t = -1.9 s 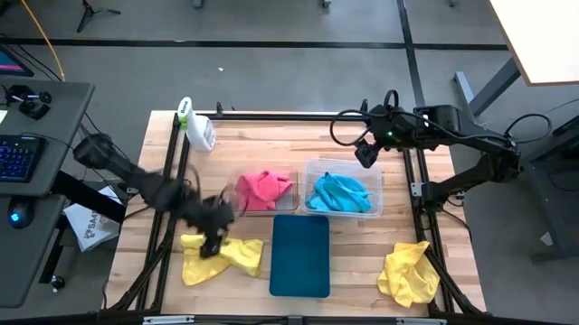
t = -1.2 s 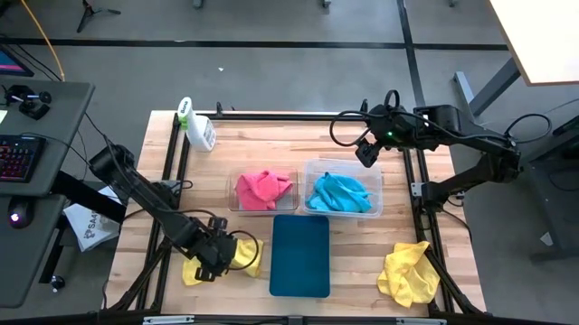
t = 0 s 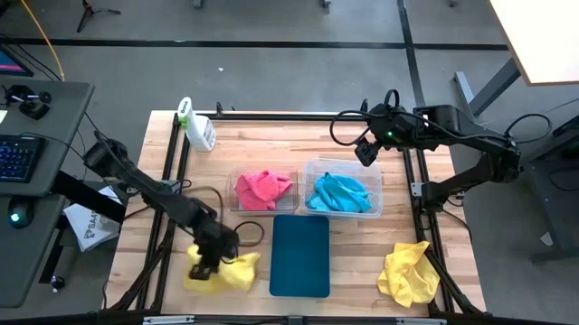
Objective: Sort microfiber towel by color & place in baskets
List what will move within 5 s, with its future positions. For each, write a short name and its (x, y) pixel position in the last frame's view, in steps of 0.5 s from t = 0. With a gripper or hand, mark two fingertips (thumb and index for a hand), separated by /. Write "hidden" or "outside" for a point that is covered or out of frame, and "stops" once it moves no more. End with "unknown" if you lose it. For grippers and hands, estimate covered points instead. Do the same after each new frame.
yellow microfiber towel: (221, 270) (261, 261) (302, 251) (311, 248) (305, 249) (304, 251) stops
robot's left gripper: (217, 270)/(217, 271) (274, 213)/(274, 213) (309, 227)/(309, 227) (305, 250)/(305, 250) (297, 243)/(297, 244) (301, 246)/(298, 258) (304, 234)/(301, 248) (296, 222)/(296, 237) (287, 217)/(288, 232) (258, 199)/(261, 215) (231, 179)/(236, 195)
robot's right gripper: (355, 142)/(369, 129) (354, 139)/(368, 126) (371, 136)/(387, 124) (371, 146)/(385, 132) (367, 176)/(381, 165) (363, 218)/(377, 205) (373, 246)/(385, 230) (392, 256)/(406, 242) (394, 277)/(409, 266) (395, 275)/(410, 267) (393, 275)/(403, 268)

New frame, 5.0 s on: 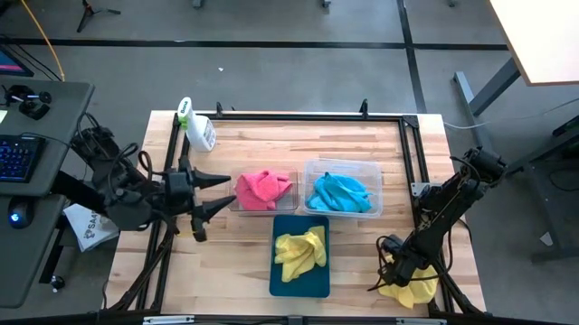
yellow microfiber towel: (409, 279) (391, 290) (350, 290) (314, 259) (308, 251) (307, 248) (300, 241) (301, 248) (298, 256) (292, 264) (291, 265)
robot's left gripper: (231, 179)/(236, 195) (206, 168)/(210, 185) (199, 159)/(204, 175) (199, 158)/(204, 174) (199, 159)/(205, 175) (199, 159)/(205, 175) (208, 172)/(212, 188) (223, 194)/(228, 204) (240, 191)/(243, 202) (248, 166)/(250, 179) (238, 136)/(240, 147)
robot's right gripper: (393, 275)/(403, 268) (382, 279)/(383, 278) (356, 291)/(356, 291) (321, 260)/(321, 259) (317, 252)/(317, 251) (317, 250)/(317, 250) (308, 247)/(308, 246) (309, 251)/(309, 250) (307, 259)/(308, 248) (309, 269)/(308, 254) (311, 223)/(314, 209)

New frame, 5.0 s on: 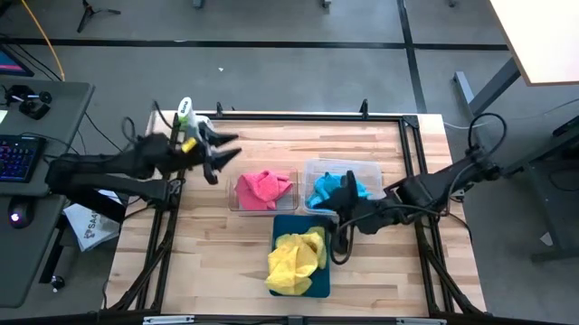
robot's left gripper: (238, 136)/(240, 147) (229, 161)/(228, 164) (229, 168)/(229, 168) stops
robot's right gripper: (311, 223)/(314, 209) (343, 205)/(344, 204) (360, 215)/(360, 215) (352, 183)/(352, 183) (370, 181)/(370, 181) (364, 180)/(364, 180) stops

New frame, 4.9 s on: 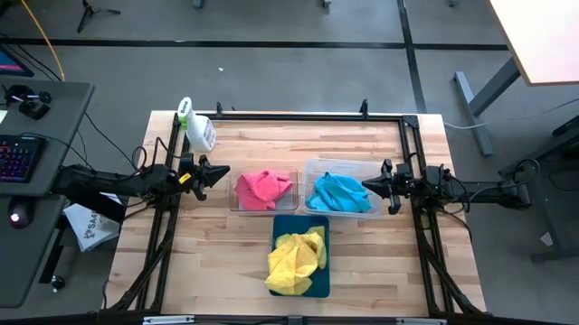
human hand: outside outside (4, 260)/(16, 246) (22, 212)/(37, 205) (15, 214)/(34, 199) (9, 217)/(24, 199) (5, 202)/(23, 199) (1, 207)/(16, 198) (0, 211)/(12, 197) stops

